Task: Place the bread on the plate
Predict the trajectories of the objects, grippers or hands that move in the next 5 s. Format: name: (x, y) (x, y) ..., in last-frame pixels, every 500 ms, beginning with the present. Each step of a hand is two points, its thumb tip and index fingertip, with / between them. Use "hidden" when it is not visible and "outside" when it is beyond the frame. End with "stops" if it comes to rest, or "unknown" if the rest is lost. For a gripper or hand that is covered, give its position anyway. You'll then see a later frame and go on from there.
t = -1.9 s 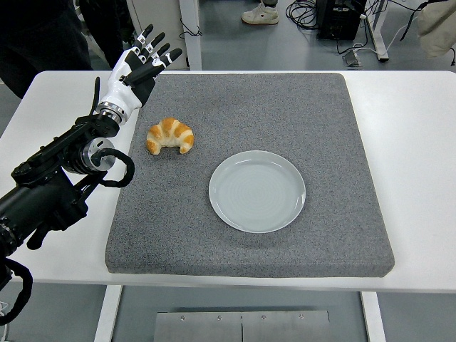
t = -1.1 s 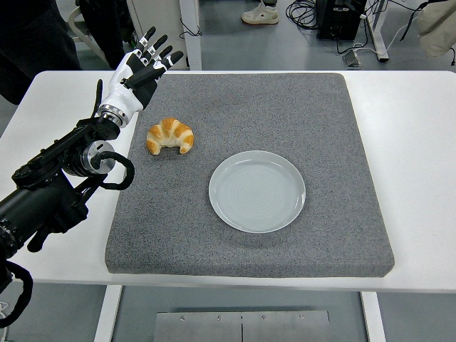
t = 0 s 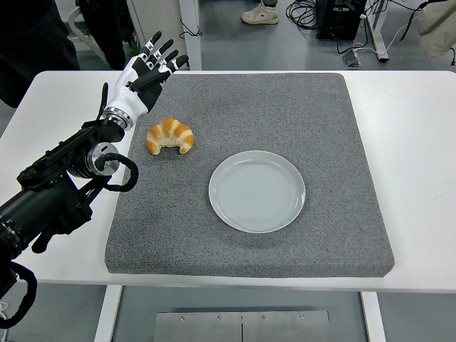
croissant: (170, 135) (170, 135) (170, 135) (170, 135) (170, 135) (170, 135) (171, 135) (171, 136) (171, 133) (168, 115) (163, 71)
black and white robot hand: (187, 58)/(160, 33) (189, 56)/(164, 32) (181, 62)/(162, 19) (175, 104)/(174, 44) (161, 134)/(173, 74) (166, 147)/(176, 89) (175, 152)/(184, 97) (180, 152)/(190, 110) (180, 147)/(190, 119) (176, 128)/(186, 105) (173, 86)/(184, 61)

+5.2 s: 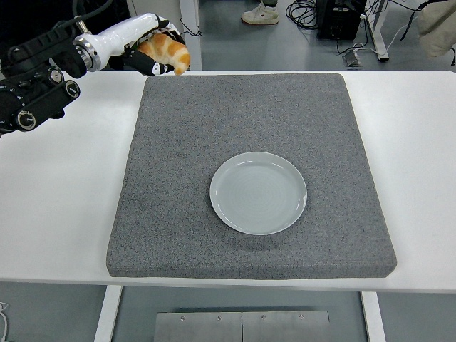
croissant: (163, 53) (206, 26) (274, 89) (279, 156) (270, 182) (262, 185) (255, 185) stops
black and white robot hand: (172, 68)/(185, 43) (216, 43)/(230, 16) (279, 108)/(302, 83) (281, 172)/(306, 153) (272, 197)/(295, 179) (264, 198)/(287, 181) (258, 200)/(280, 181) (258, 202)/(284, 177) (258, 203)/(287, 171) (262, 197)/(291, 148) (266, 157)/(285, 97)

